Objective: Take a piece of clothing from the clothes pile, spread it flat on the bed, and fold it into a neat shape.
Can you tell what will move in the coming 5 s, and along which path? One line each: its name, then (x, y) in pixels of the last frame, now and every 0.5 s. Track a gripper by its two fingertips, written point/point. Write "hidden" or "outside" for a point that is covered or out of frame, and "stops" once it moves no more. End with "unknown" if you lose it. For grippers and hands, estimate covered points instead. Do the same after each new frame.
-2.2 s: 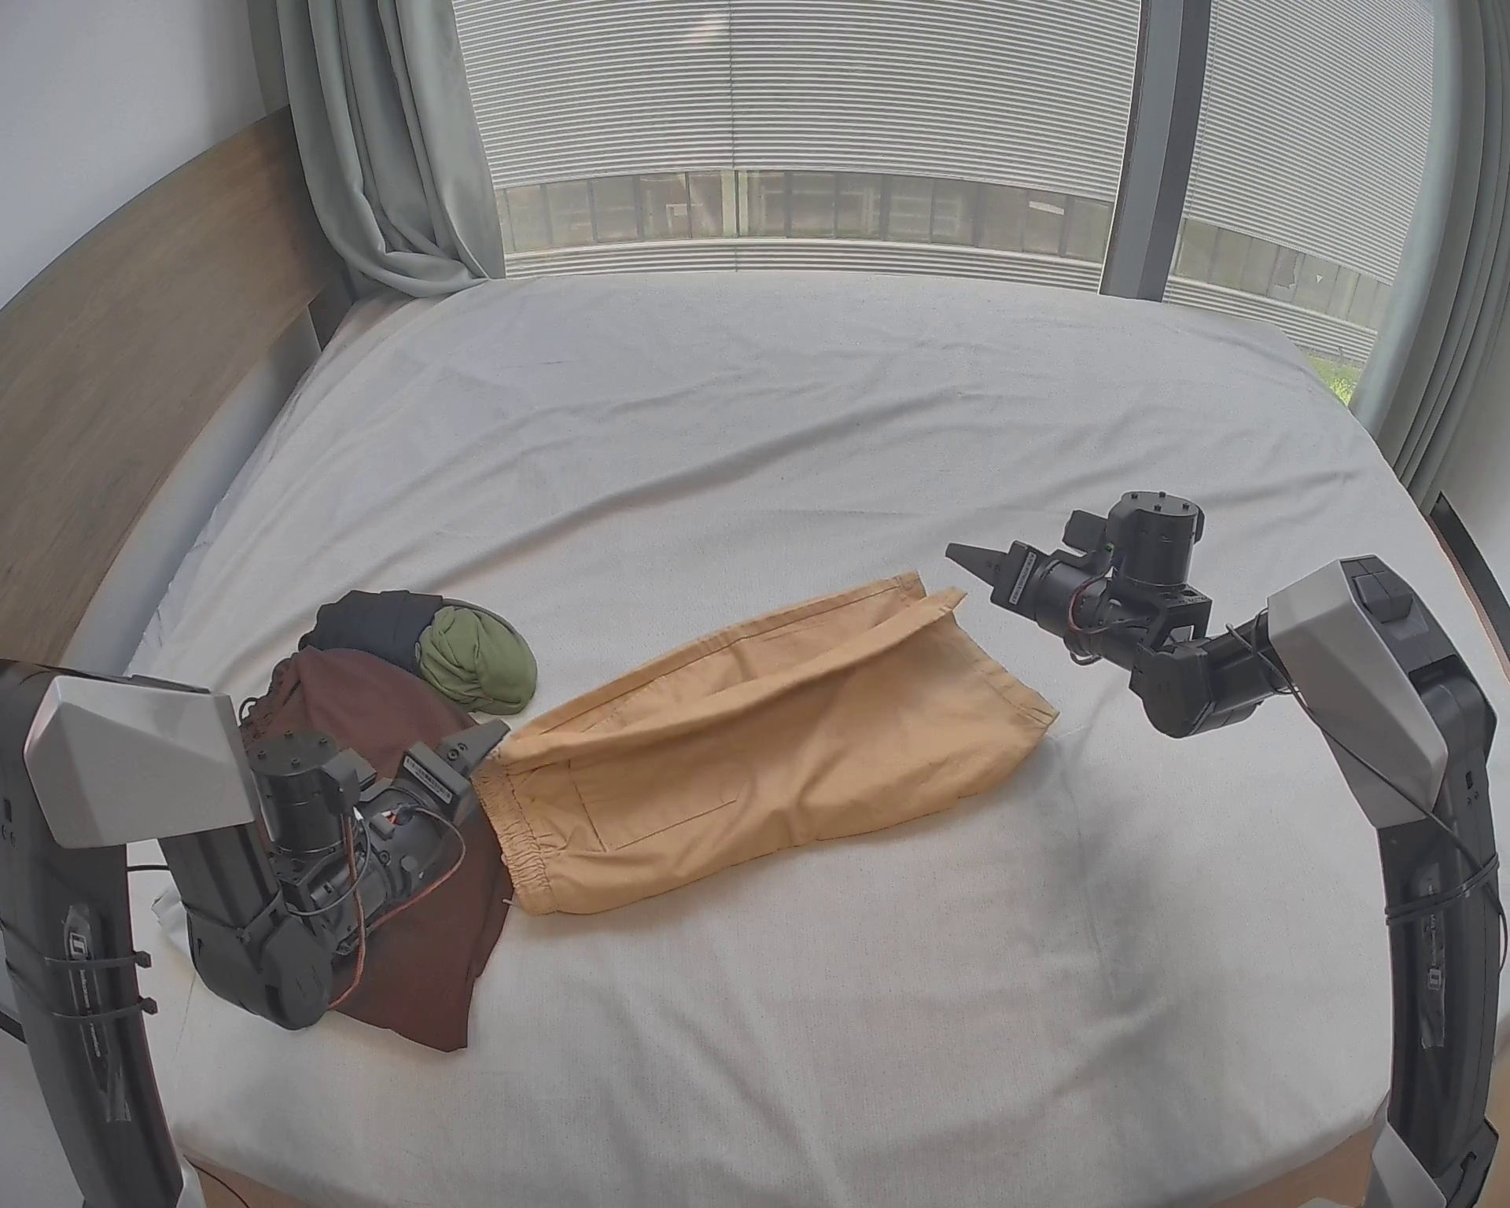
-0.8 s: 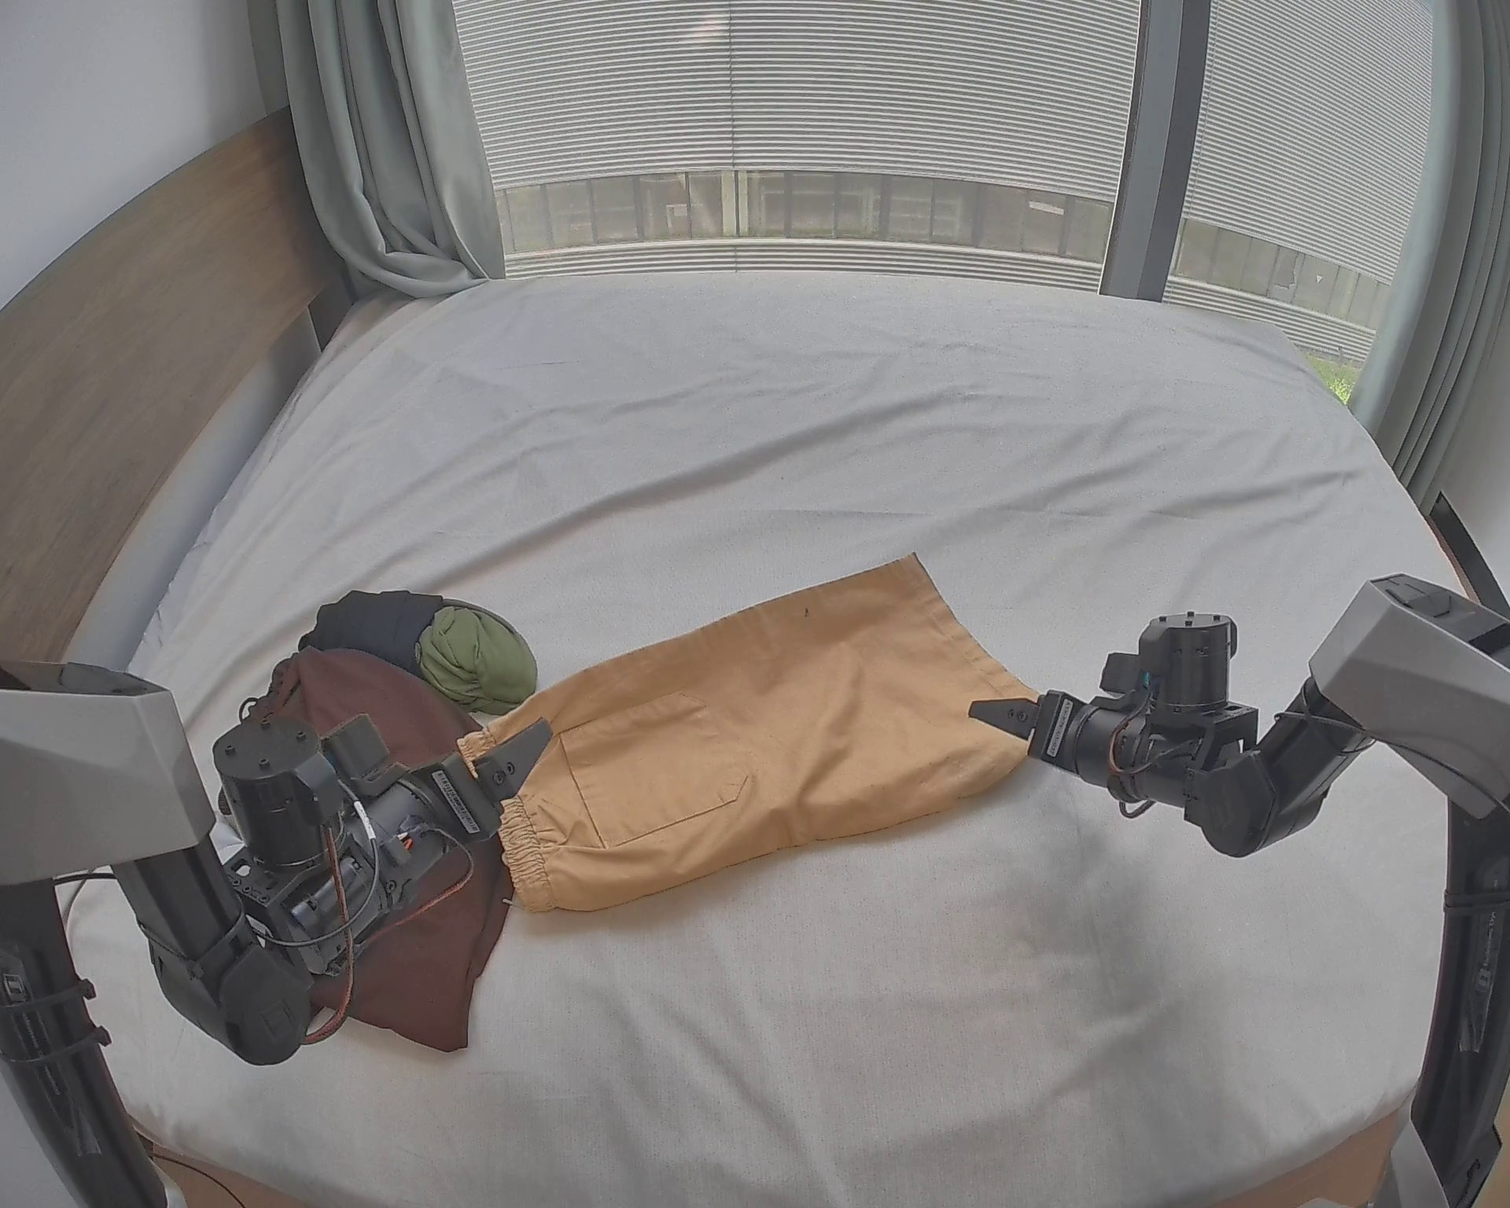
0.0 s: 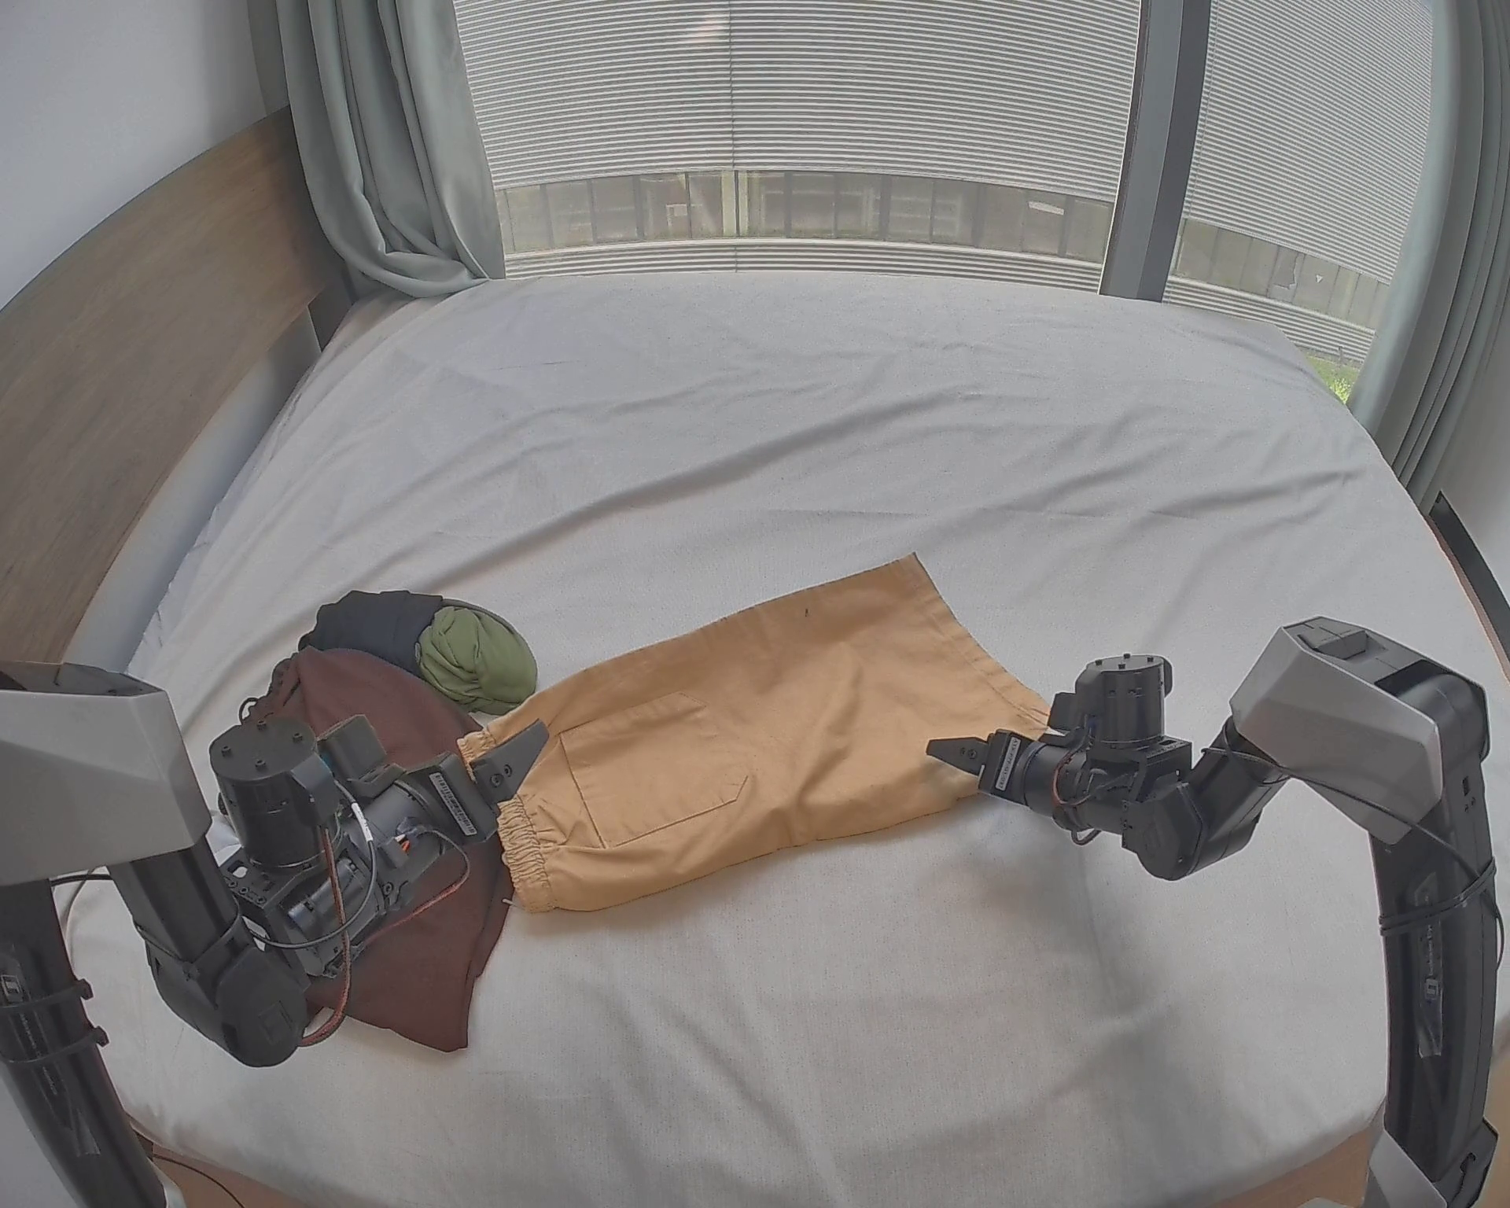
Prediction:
tan shorts: (764, 738) (764, 738) (765, 739) (773, 748) (807, 783) (849, 823) stops
robot's left gripper: (451, 755)/(539, 727) (454, 759)/(542, 732) (456, 768)/(545, 740) (457, 768)/(544, 739) (458, 771)/(544, 741) (476, 802)/(559, 769) (513, 826)/(590, 783) (522, 851)/(599, 807) (532, 876)/(610, 833) (552, 901)/(626, 857) (581, 908)/(656, 867)
robot's right gripper: (934, 745)/(1005, 771) (878, 755)/(949, 780) (869, 752)/(933, 774) (906, 784)/(912, 786) (958, 823)/(963, 824) (1011, 868)/(1017, 868) (987, 901)/(1064, 914) (1010, 921)/(1090, 930) (995, 819)/(1069, 836) stops

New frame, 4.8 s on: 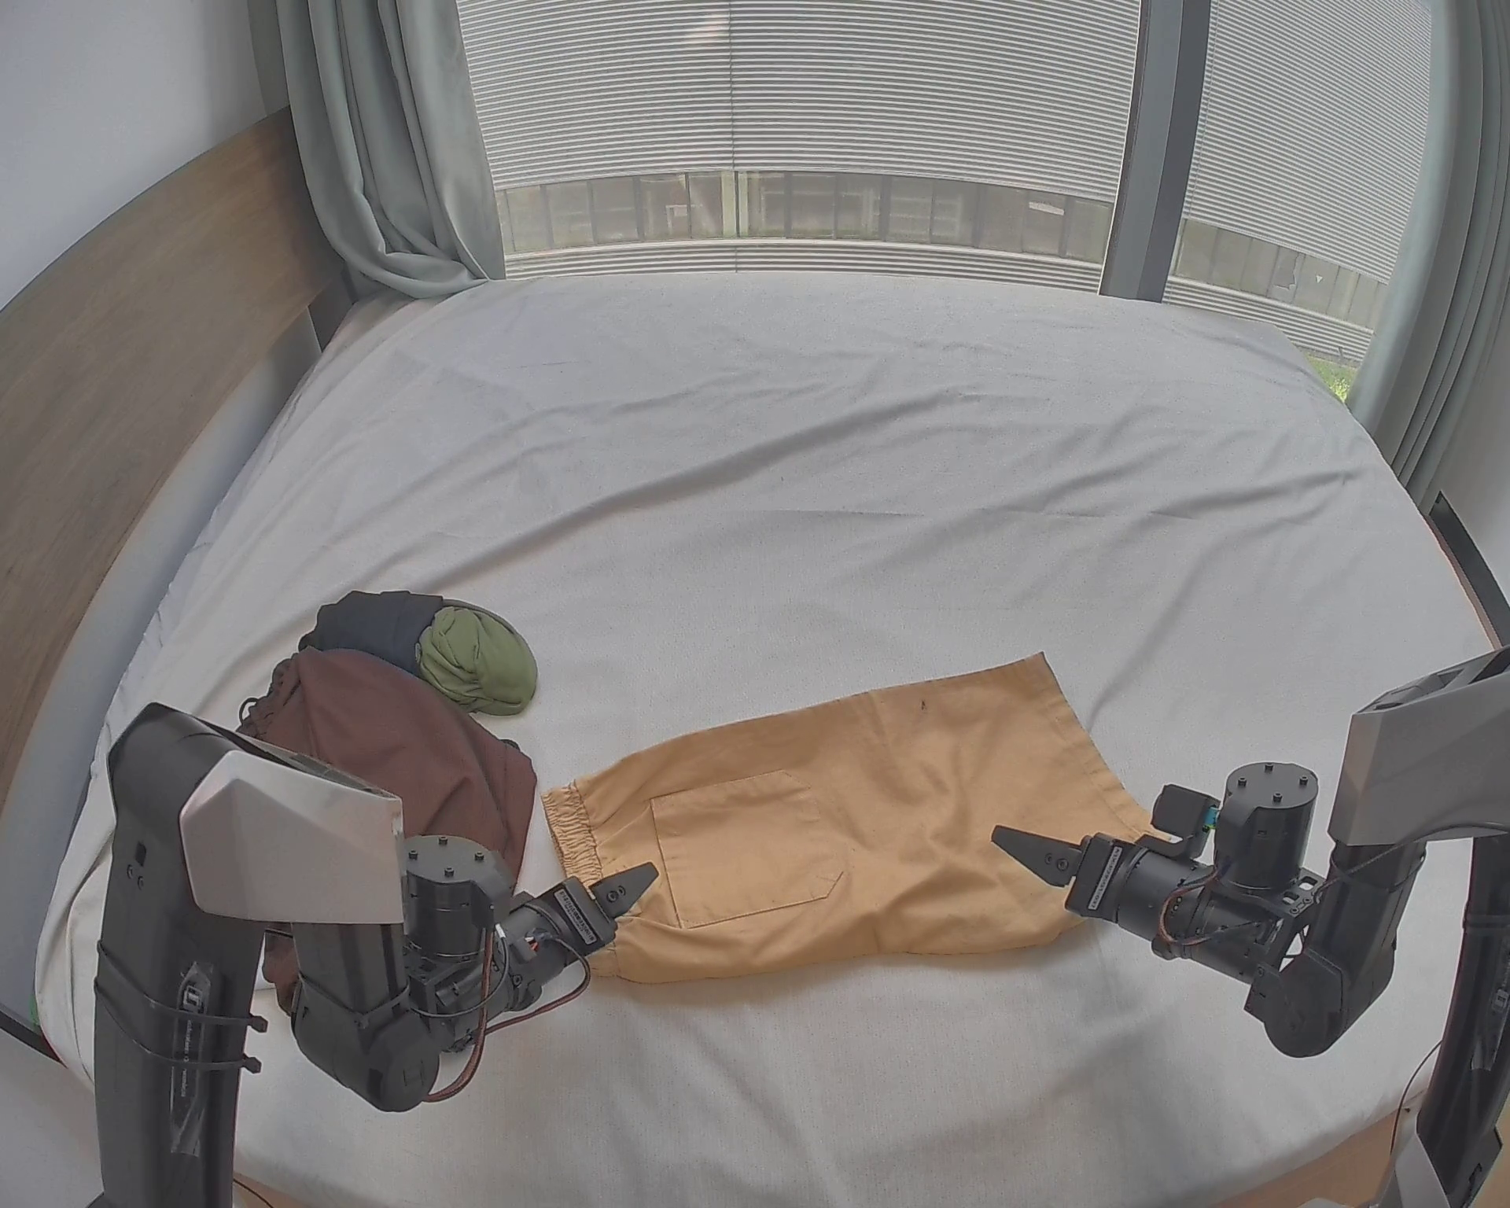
tan shorts: (852, 833) (852, 833) (852, 831) (841, 828) (812, 834) (783, 848) (771, 853) (785, 852) (835, 839) (866, 837) (884, 841)
robot's left gripper: (575, 910)/(650, 868) (590, 909)/(665, 869) (622, 888)/(643, 877) (614, 859)/(622, 853) (585, 877)/(594, 870) (525, 878)/(534, 873) (483, 872)/(491, 866) (586, 815)/(595, 811) (706, 760)/(715, 755) (791, 763)/(802, 758) (857, 765)/(869, 760)
robot's right gripper: (1000, 828)/(1072, 846) (995, 827)/(1067, 845) (997, 824)/(1069, 842) (1019, 797)/(1086, 824) (1040, 796)/(1104, 827) (1040, 802)/(1103, 833) (1038, 803)/(1101, 833) (1040, 798)/(1102, 828) (1045, 783)/(1106, 815) (1055, 760)/(1114, 797) (1065, 748)/(1122, 786)

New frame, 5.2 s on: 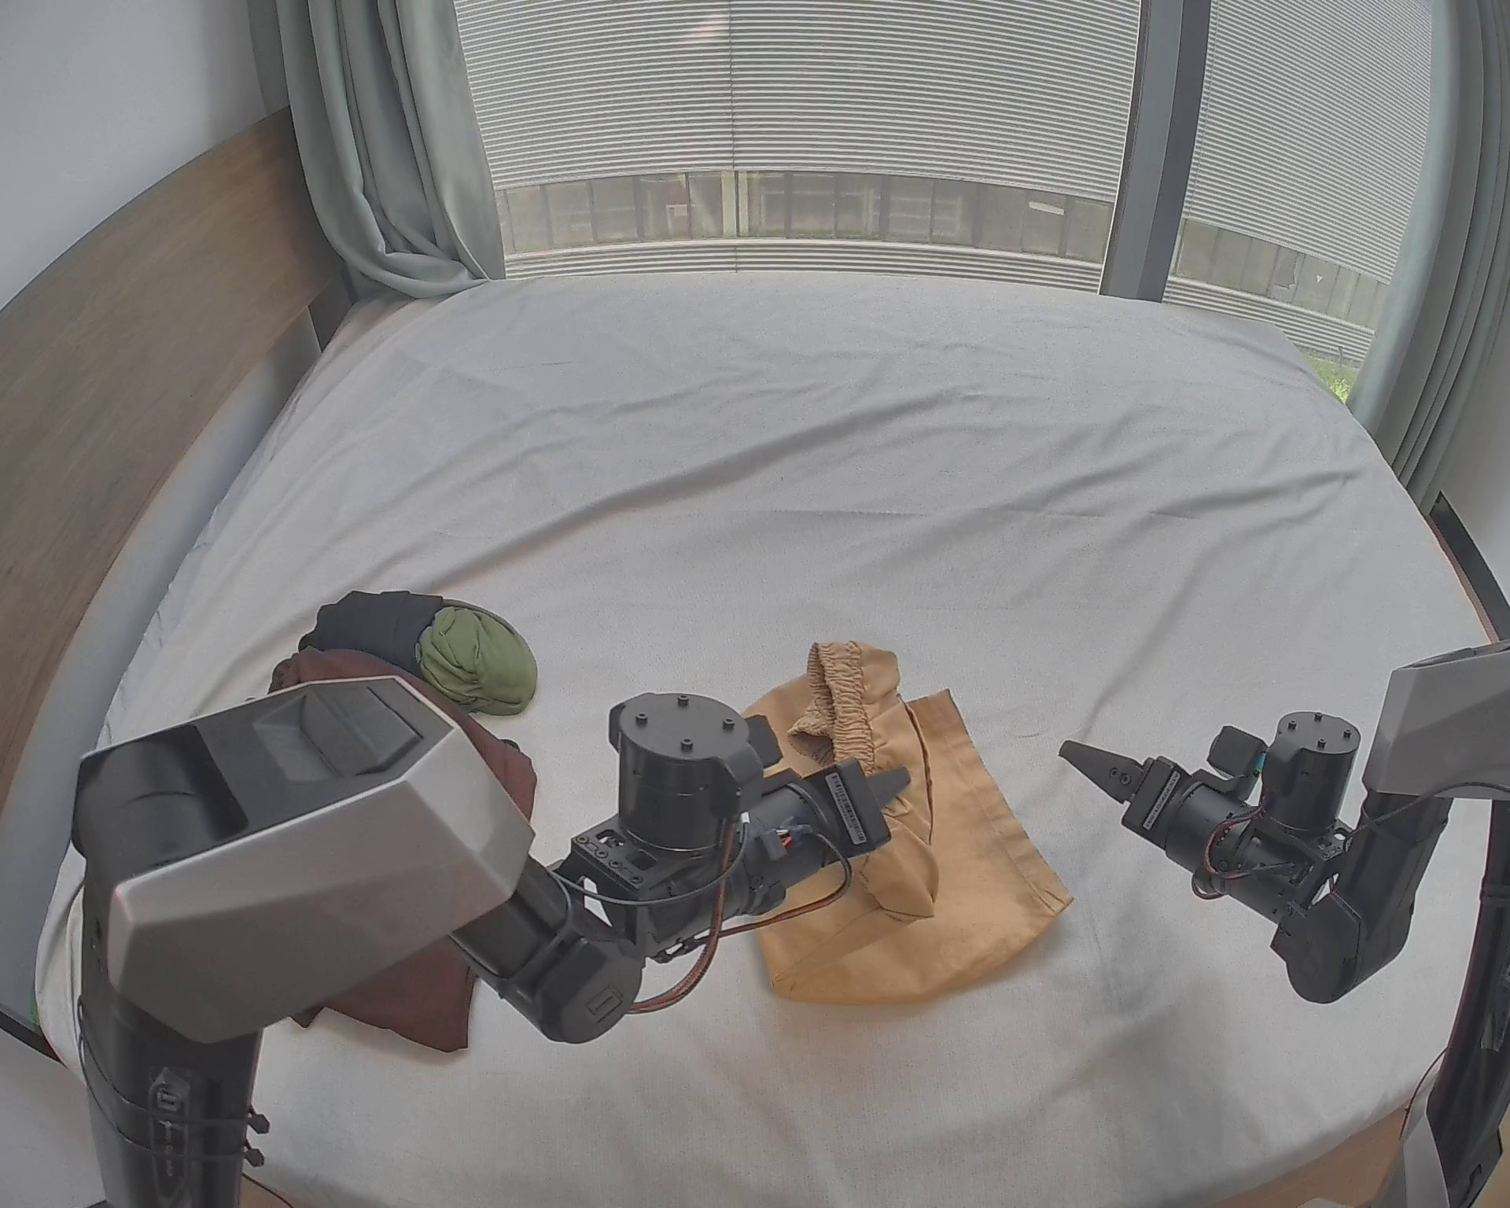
robot's left gripper: (889, 774)/(901, 770) (923, 805)/(935, 801) (871, 806)/(970, 776) (811, 814)/(913, 790) (649, 815)/(752, 804) (458, 808)/(554, 842) (421, 881)/(512, 946) (426, 896)/(517, 962) stops
robot's right gripper: (1068, 744)/(1125, 783) (1069, 746)/(1126, 784) (1069, 748)/(1125, 786) (1061, 759)/(1119, 796) (1044, 794)/(1107, 824) (1029, 830)/(1095, 856) (1021, 858)/(1087, 884) (996, 885)/(1061, 914) (943, 882)/(1010, 909) (962, 901)/(976, 907) (927, 835)/(941, 842)

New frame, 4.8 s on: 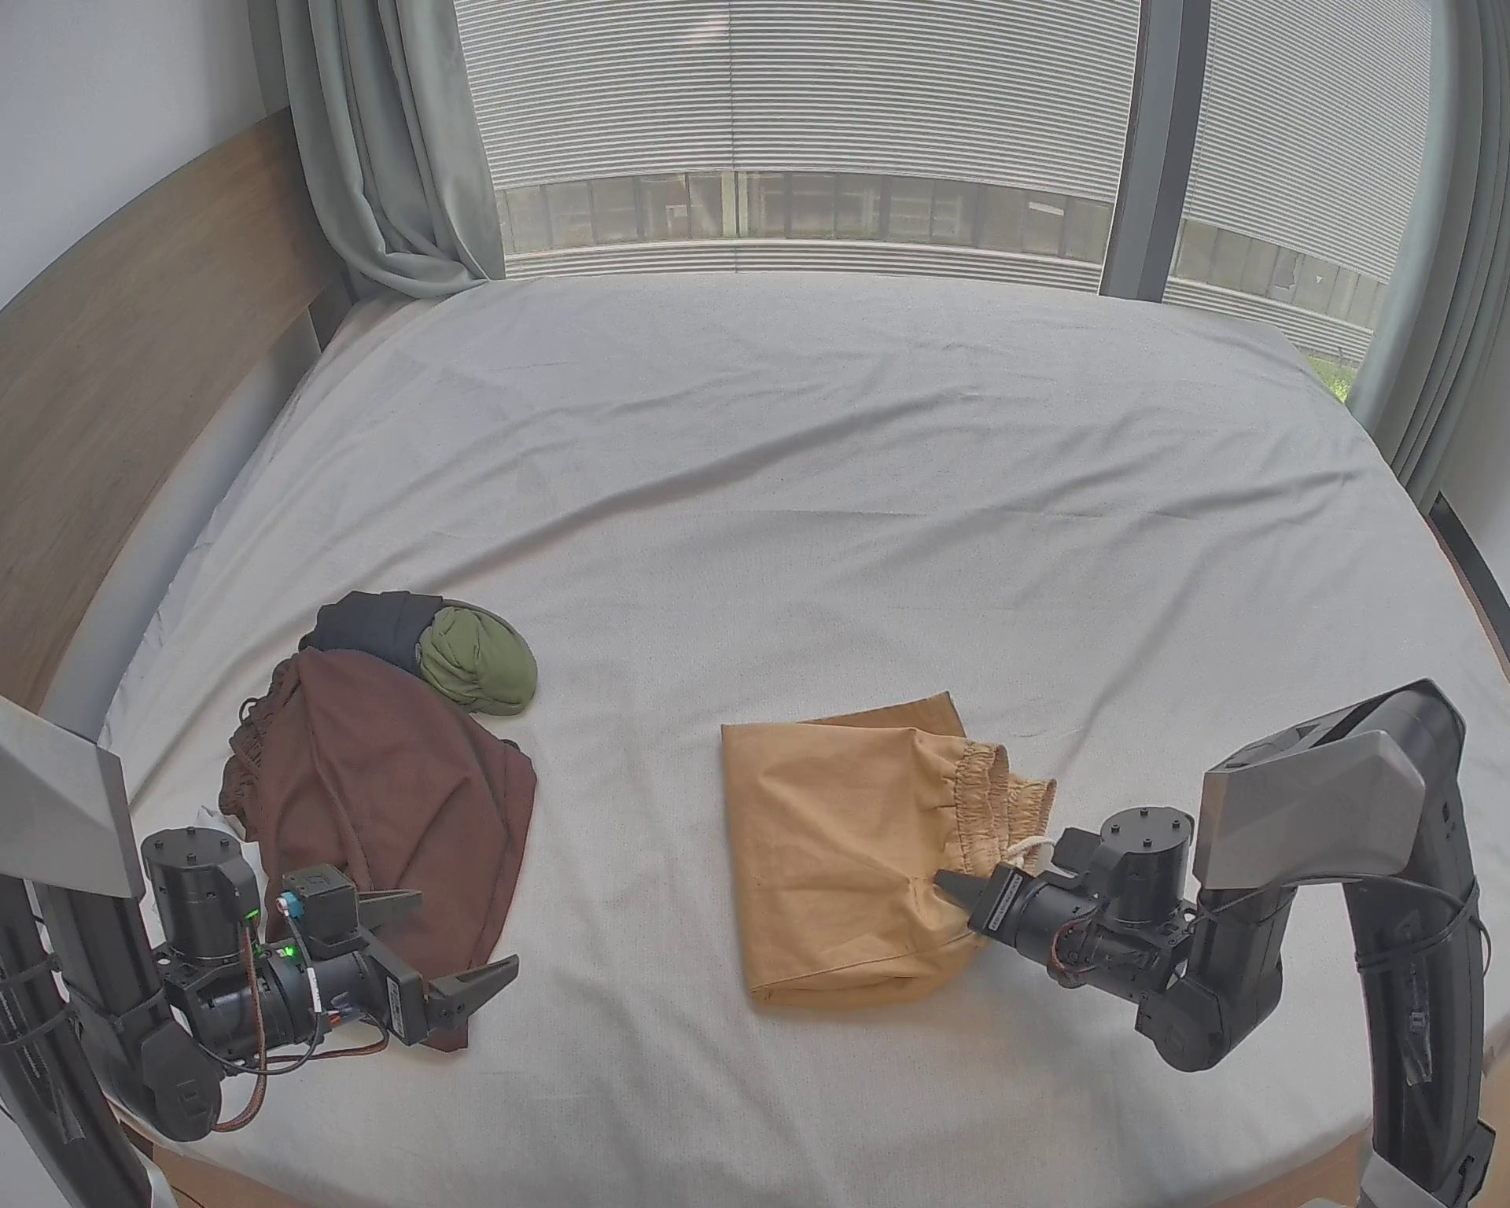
tan shorts: (871, 849) (861, 795) (859, 705) (840, 590) (828, 561) (828, 618) (846, 665) (853, 679) (860, 683) stops
robot's right gripper: (942, 875)/(956, 882) (918, 759)/(931, 767) (892, 639)/(905, 649) (875, 510)/(888, 523) (855, 477)/(868, 490) (867, 546)/(880, 557) (908, 641)/(920, 649) (914, 681)/(927, 689) (937, 635)/(998, 672) (924, 559)/(988, 600) (901, 652)/(967, 684)

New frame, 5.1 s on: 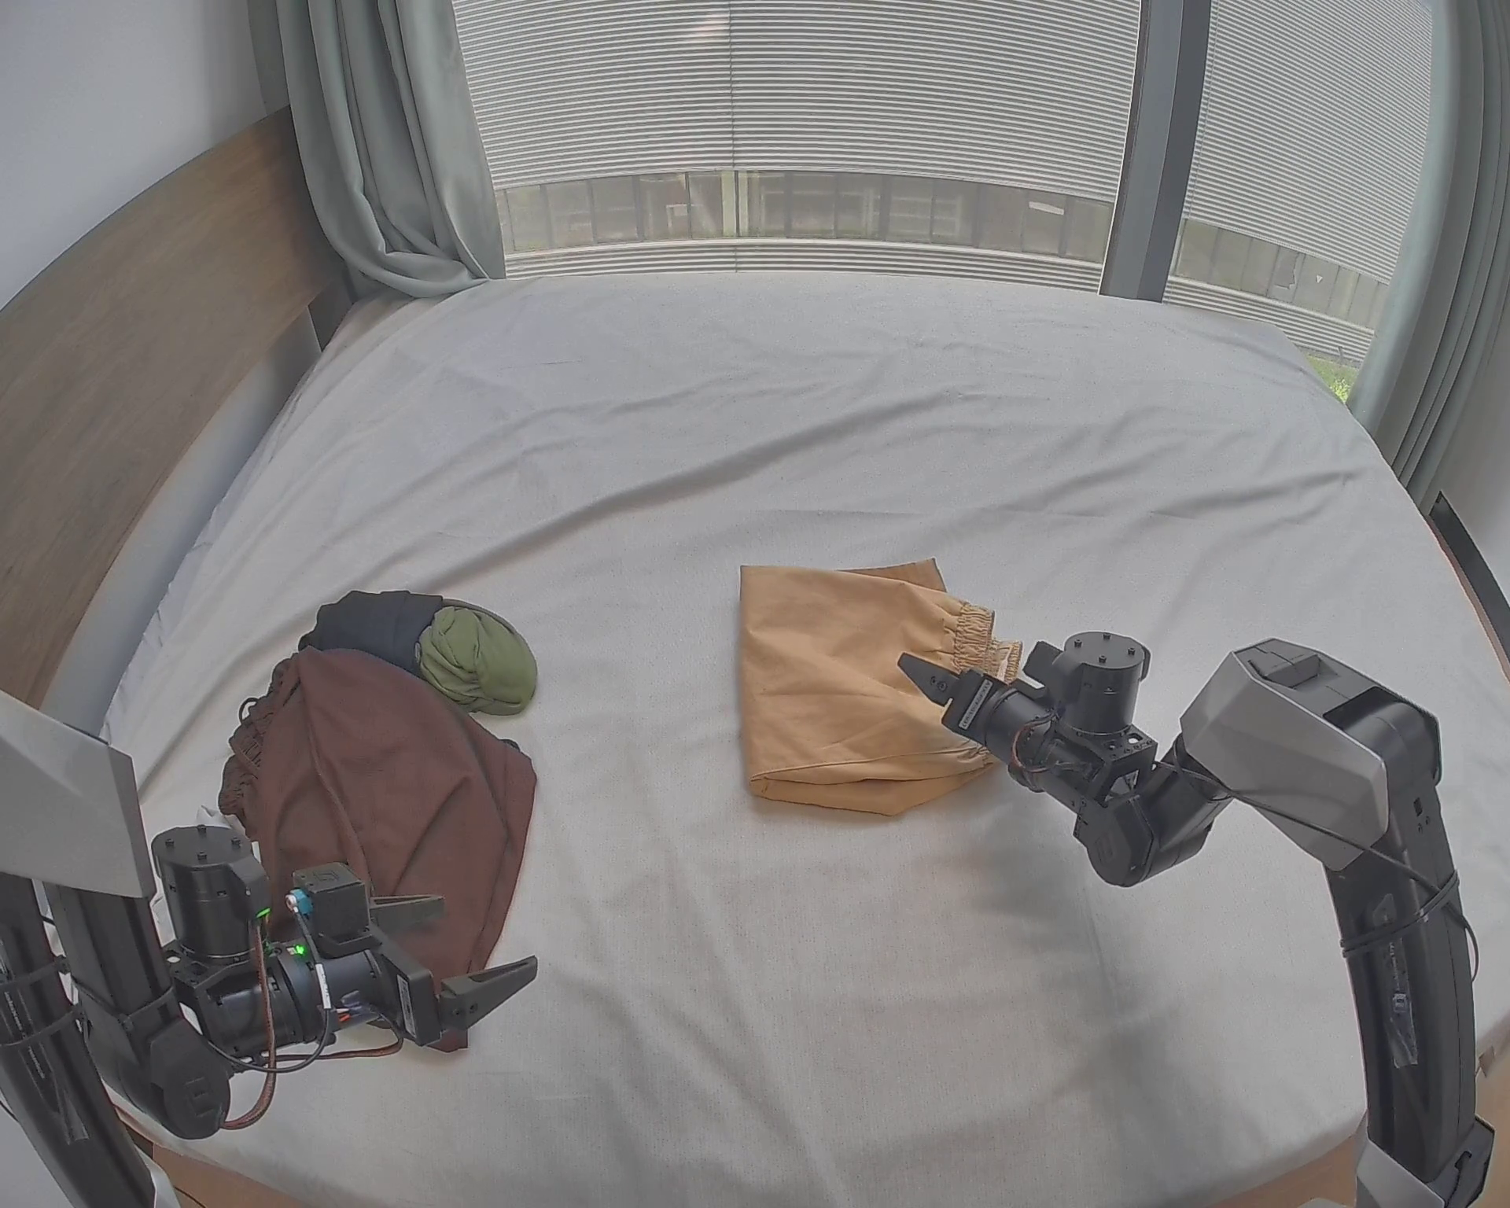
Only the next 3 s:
robot's left gripper: (442, 901)/(529, 962) (454, 827)/(543, 881) (539, 851)/(642, 969) (372, 756)/(480, 828) (199, 871)/(278, 939) (114, 992)/(198, 1071) (65, 1004)/(167, 1063)
robot's right gripper: (907, 656)/(973, 688) (979, 578)/(1053, 612) (1190, 640)/(1265, 642) (1381, 739)/(1431, 715) (1437, 949)/(1480, 877) (1437, 979)/(1500, 938) (1457, 971)/outside

